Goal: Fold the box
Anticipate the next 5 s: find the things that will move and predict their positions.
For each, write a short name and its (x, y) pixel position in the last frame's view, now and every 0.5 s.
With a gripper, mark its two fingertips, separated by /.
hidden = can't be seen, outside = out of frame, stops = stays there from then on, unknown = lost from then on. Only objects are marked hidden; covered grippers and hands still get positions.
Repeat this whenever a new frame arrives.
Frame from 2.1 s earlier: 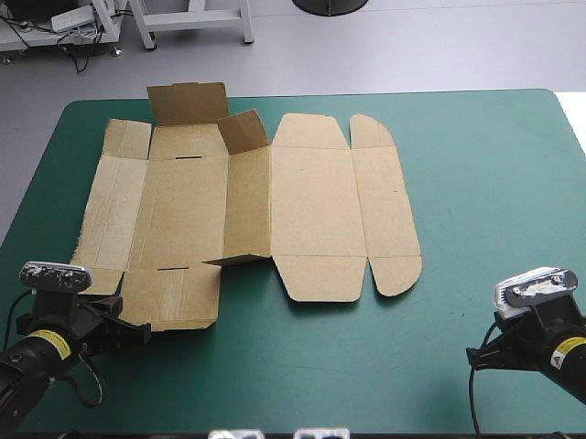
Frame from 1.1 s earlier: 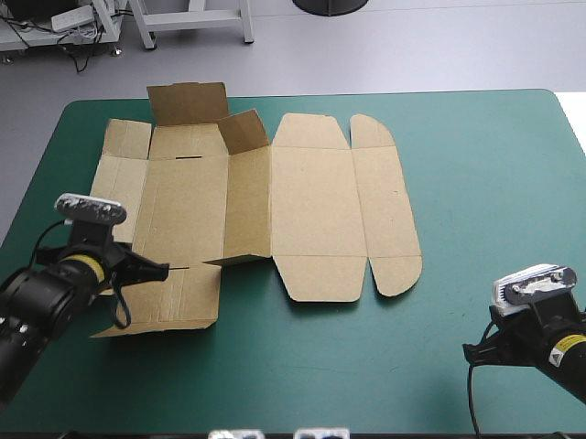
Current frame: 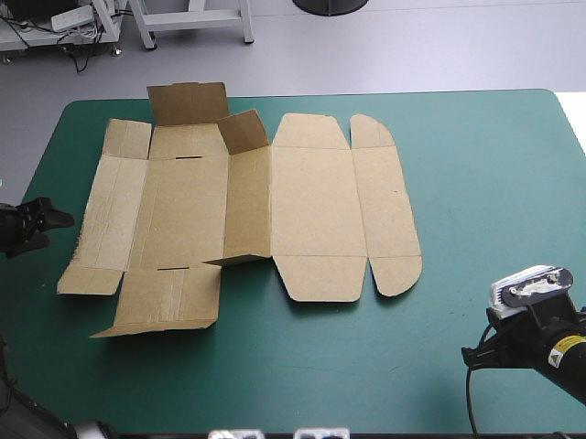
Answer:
brown cardboard box: (247, 209) (248, 208) (253, 206) (267, 200) (289, 181) (320, 210) (282, 261) (290, 269) (301, 264) (294, 262) (290, 264)
left gripper: (74, 220)/(49, 241) (95, 229)/(64, 253) (134, 224)/(102, 240) (150, 226)/(135, 231) (168, 187)/(161, 189) (207, 176)/(201, 178) (221, 197)/(218, 190) (232, 194)/(229, 185) (256, 186)/(255, 178) (238, 190)/(237, 182) (224, 195)/(222, 186)
right gripper: (496, 321)/(504, 318) (494, 322)/(503, 319) (494, 322)/(503, 319) (494, 322)/(502, 319) (481, 319)/(490, 315) (467, 295)/(475, 290) (489, 235)/(497, 227) (502, 217)/(511, 209) (477, 194)/(486, 187) (457, 158)/(464, 153) (437, 142)/(445, 138)

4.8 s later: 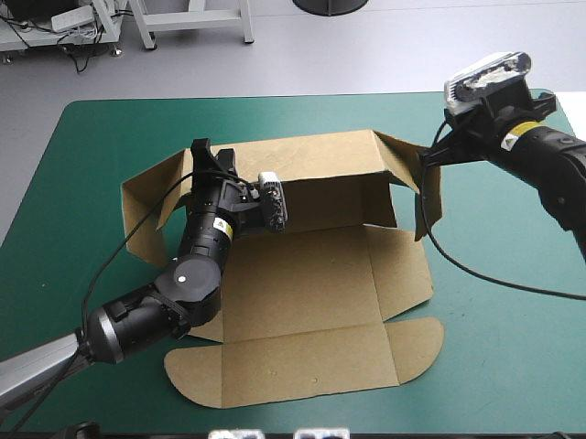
brown cardboard box: (288, 262) (292, 267) (292, 272) (293, 277) (290, 279) (286, 278) stops
left gripper: (223, 194)/(222, 186) (225, 195)/(223, 187) (230, 195)/(229, 187) (237, 194)/(236, 186) (235, 193)/(234, 185) (230, 193)/(229, 185) (229, 193)/(228, 185) (230, 193)/(229, 185) (232, 189)/(231, 181) (235, 184)/(234, 176) (239, 187)/(238, 179)
right gripper: (446, 137)/(453, 134) (426, 147)/(434, 144) (407, 155)/(414, 153) (388, 162)/(394, 163) (383, 177)/(389, 180) (410, 169)/(415, 173) (411, 166)/(415, 170) (408, 178)/(412, 183) (404, 188)/(408, 193) (404, 191)/(407, 195) (391, 214)/(394, 221)

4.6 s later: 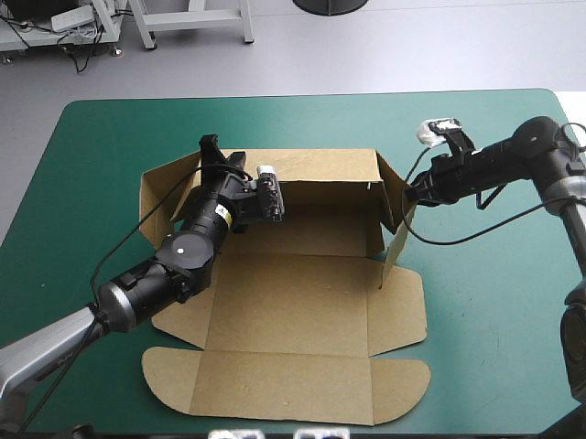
brown cardboard box: (283, 276) (283, 279) (282, 282) (281, 284) (281, 286) (280, 288) (279, 290) stops
left gripper: (235, 183)/(234, 175) (239, 188)/(239, 180) (242, 192)/(241, 184) (242, 193)/(242, 185) (243, 195)/(242, 186) (243, 196)/(243, 188) (243, 198)/(242, 190) stops
right gripper: (404, 191)/(407, 196) (389, 219)/(392, 225) (383, 229)/(385, 236) (372, 238)/(374, 245) (360, 246)/(363, 253) (350, 253)/(353, 260) (343, 250)/(347, 258) (336, 247)/(340, 255) (340, 246)/(345, 254) (345, 242)/(349, 250) (351, 232)/(354, 240)

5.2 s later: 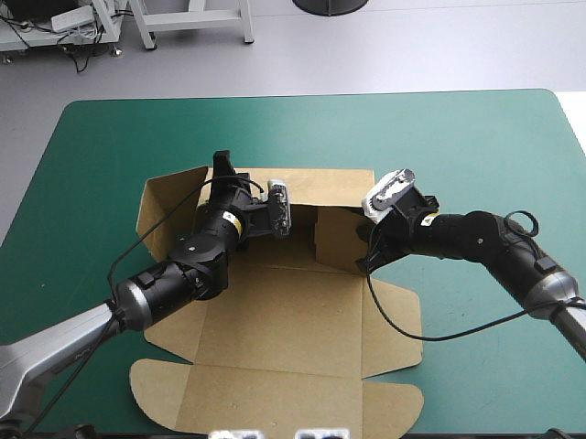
brown cardboard box: (275, 293) (268, 298) (266, 299) (266, 299) (266, 300) (266, 300) (266, 300) (265, 301) (263, 302) (264, 308) (287, 309)
left gripper: (241, 203)/(240, 195) (235, 207)/(234, 198) (233, 207)/(233, 198) (233, 207)/(233, 198) (233, 207)/(233, 198) (233, 207)/(233, 198) (233, 208)/(233, 199) (233, 208)/(233, 199) (236, 213)/(235, 199) (250, 248)/(246, 189) (230, 249)/(217, 171)
right gripper: (355, 228)/(358, 236) (359, 233)/(362, 241) (361, 233)/(363, 242) (356, 248)/(359, 257) (352, 263)/(356, 271) (347, 278)/(352, 286) (338, 254)/(343, 262) (347, 243)/(351, 251) (351, 241)/(354, 249) (353, 239)/(357, 246) (367, 233)/(375, 231)

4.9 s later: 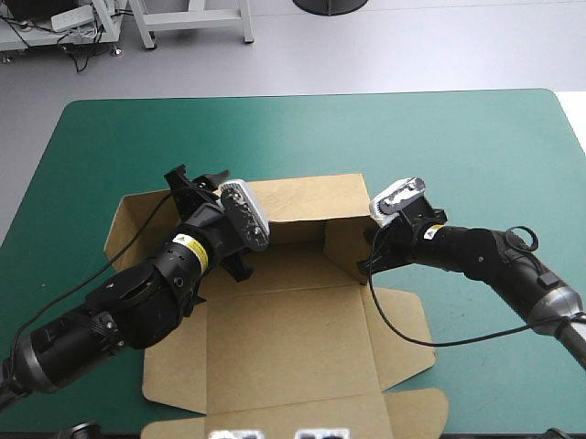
brown cardboard box: (282, 309) (318, 305) (344, 300) (344, 279) (341, 265) (334, 253) (335, 251) (341, 229) (346, 208) (355, 202) (364, 197)
left gripper: (244, 254)/(228, 172) (152, 219)/(153, 167) (77, 195)/(88, 166) (59, 194)/(71, 169) (62, 195)/(74, 171) (62, 196)/(74, 171) (62, 196)/(74, 171) (59, 194)/(71, 169) (56, 192)/(69, 168) (99, 190)/(107, 167) (147, 188)/(150, 167)
right gripper: (363, 234)/(371, 232) (391, 225)/(399, 222) (413, 216)/(422, 213) (389, 170)/(397, 170) (377, 140)/(394, 144) (374, 136)/(397, 142) (371, 165)/(393, 166) (377, 140)/(395, 140) (383, 115)/(397, 114) (399, 105)/(414, 106) (416, 97)/(433, 99)

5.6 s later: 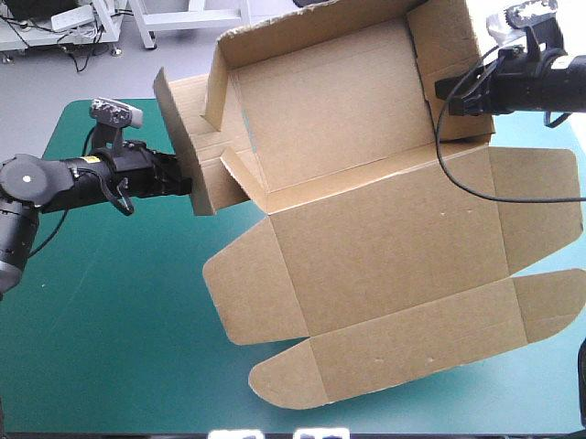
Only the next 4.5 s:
brown cardboard box: (374, 192) (373, 192) (359, 194) (326, 195) (304, 216) (331, 227) (330, 228) (325, 255) (310, 268) (318, 273)
left gripper: (200, 186)/(197, 167) (238, 166)/(240, 150) (240, 150)/(237, 138) (224, 141)/(214, 139) (210, 145)/(198, 149) (235, 167)/(221, 168) (236, 162)/(223, 166) (235, 189)/(216, 191) (229, 194)/(203, 200) (230, 203)/(212, 209)
right gripper: (435, 88)/(454, 92) (429, 93)/(447, 96) (410, 99)/(428, 101) (382, 105)/(397, 106) (358, 119)/(372, 119) (362, 121)/(375, 121) (362, 122)/(375, 122) (358, 154)/(371, 154) (349, 183)/(362, 182) (353, 191)/(366, 189)

